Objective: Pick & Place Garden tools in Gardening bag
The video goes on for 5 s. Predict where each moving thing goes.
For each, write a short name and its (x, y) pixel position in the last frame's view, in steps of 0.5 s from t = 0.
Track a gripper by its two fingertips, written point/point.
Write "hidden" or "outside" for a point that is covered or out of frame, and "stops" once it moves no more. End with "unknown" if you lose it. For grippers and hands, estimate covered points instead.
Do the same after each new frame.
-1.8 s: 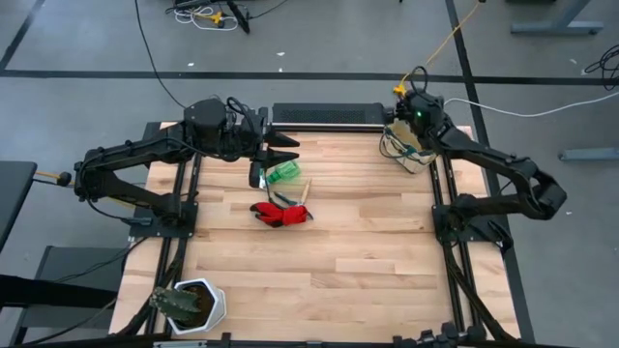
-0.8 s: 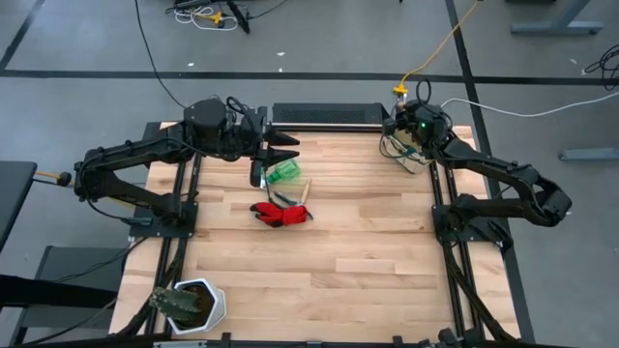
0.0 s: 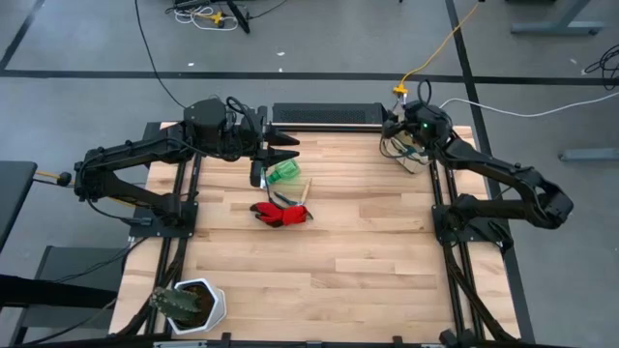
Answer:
robot's left gripper: (300, 144)/(300, 154) (300, 141)/(300, 151) (294, 144)/(298, 152) (282, 151)/(289, 161) (273, 162)/(282, 174) (272, 169)/(279, 182) (269, 170)/(275, 182) (269, 169)/(276, 182) (271, 172)/(278, 184) (271, 174)/(277, 185) (273, 177)/(277, 184)
robot's right gripper: (387, 111)/(401, 106) (375, 123)/(385, 114) (368, 138)/(377, 126) stops

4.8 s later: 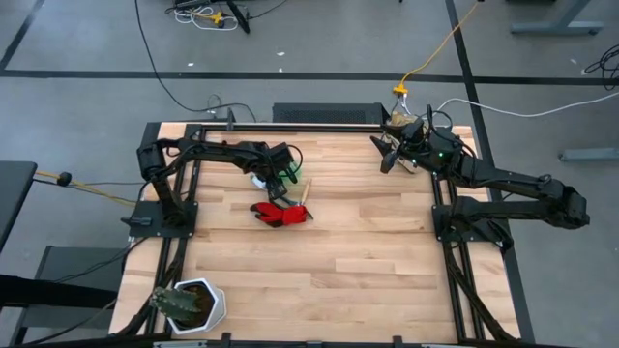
green spray bottle: (277, 175) (287, 166) (297, 156) (312, 137) (330, 110) (339, 88) (339, 71) (339, 55) (338, 44) stops
robot's left gripper: (272, 176)/(276, 183) (273, 177)/(277, 184) (287, 165)/(291, 172) (303, 147)/(308, 154) (322, 118)/(326, 126) (336, 96)/(340, 105) (346, 79)/(350, 87) (349, 65)/(352, 73) (349, 59)/(352, 67) stops
robot's right gripper: (370, 136)/(380, 126) (370, 137)/(380, 126) (370, 137)/(380, 126) (370, 137)/(380, 126) (371, 133)/(380, 121) (370, 132)/(380, 120) (375, 123)/(386, 109) (377, 115)/(391, 101) (363, 98)/(377, 83) (350, 92)/(367, 77) (349, 92)/(365, 77)

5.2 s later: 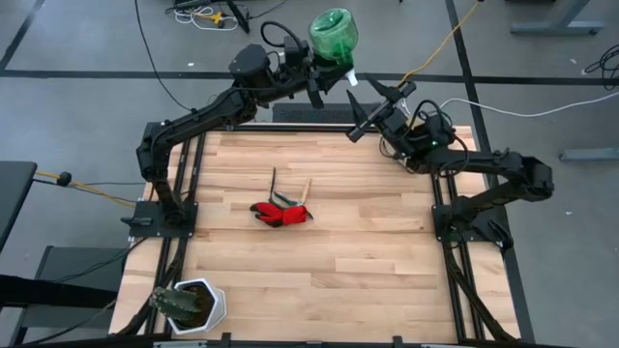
robot's left gripper: (349, 56)/(352, 64) (349, 56)/(352, 64) (349, 55)/(352, 63) (349, 55)/(352, 63) (349, 55)/(352, 63) (348, 55)/(352, 65) (349, 55)/(352, 65) (348, 55)/(353, 67) (345, 55)/(351, 71) (320, 43)/(328, 60) (320, 46)/(328, 62)
robot's right gripper: (347, 89)/(364, 74) (340, 78)/(357, 65) (343, 75)/(357, 65) (345, 74)/(352, 69) (346, 74)/(351, 69) (346, 73)/(350, 70) (346, 73)/(350, 70) (346, 73)/(350, 70) (347, 73)/(350, 70) (354, 69)/(358, 66) (359, 72)/(362, 69)

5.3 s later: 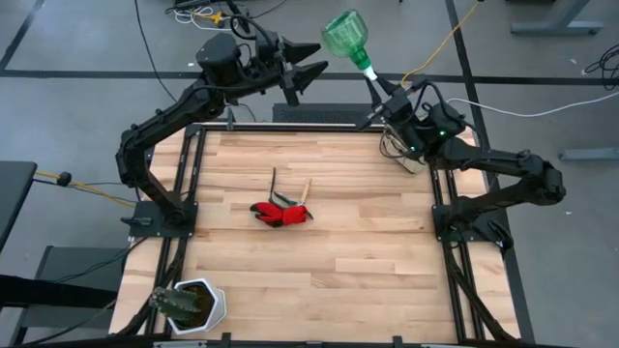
green spray bottle: (349, 41) (358, 48) (368, 68) (381, 80) (403, 93) (413, 112) (422, 126) (425, 125) (428, 126) (436, 125) (435, 130)
robot's right gripper: (366, 76)/(369, 73) (376, 82)/(379, 79) (387, 98)/(390, 95) (399, 109)/(402, 107) (424, 118)/(427, 116) (435, 138)/(438, 136) (440, 146)/(443, 144) (444, 144)/(447, 142) (447, 147)/(450, 145) (453, 147)/(457, 145) (449, 157)/(451, 156)

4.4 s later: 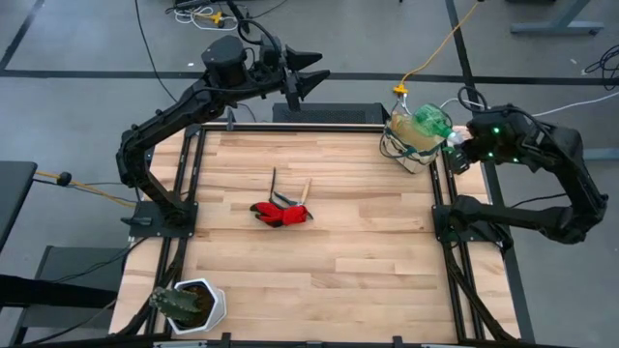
green spray bottle: (436, 124) (436, 129) (435, 134) (433, 138) (428, 139) (429, 142) (422, 146) (420, 148) stops
robot's left gripper: (322, 56)/(329, 72) (322, 56)/(329, 72) (322, 56)/(329, 72) (322, 56)/(329, 72) (322, 56)/(329, 72) (322, 56)/(329, 72) (322, 56)/(329, 72) (322, 56)/(329, 72) (319, 71)/(324, 89) (304, 80)/(311, 98) (300, 104)/(307, 123)
robot's right gripper: (454, 147)/(457, 145) (450, 154)/(453, 152) (453, 157)/(456, 156) (446, 156)/(449, 155) (441, 155)/(444, 154) (445, 160)/(448, 159) (443, 161)/(450, 157) (440, 162)/(450, 155) (427, 147)/(435, 141) (410, 142)/(416, 136) (387, 142)/(393, 134)

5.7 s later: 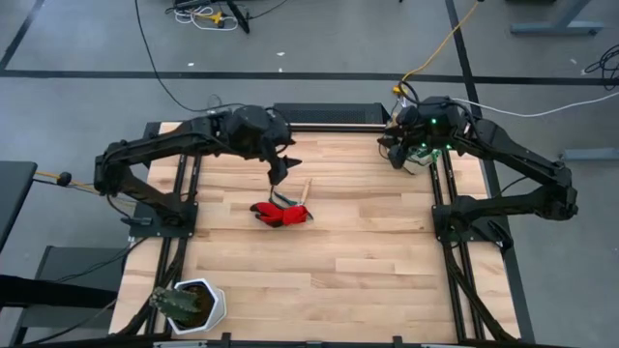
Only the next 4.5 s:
robot's left gripper: (295, 144)/(301, 162) (280, 147)/(286, 165) (279, 146)/(287, 163) (289, 151)/(299, 166) (295, 157)/(306, 170) (295, 162)/(308, 173) (299, 166)/(307, 172) (303, 170)/(304, 171) stops
robot's right gripper: (378, 141)/(383, 133) (375, 143)/(380, 135) (376, 143)/(380, 134) (376, 140)/(380, 131) (381, 135)/(386, 126) (383, 132)/(389, 123) (384, 131)/(389, 122) (386, 131)/(392, 121) (391, 129)/(396, 120) (401, 128)/(401, 127)

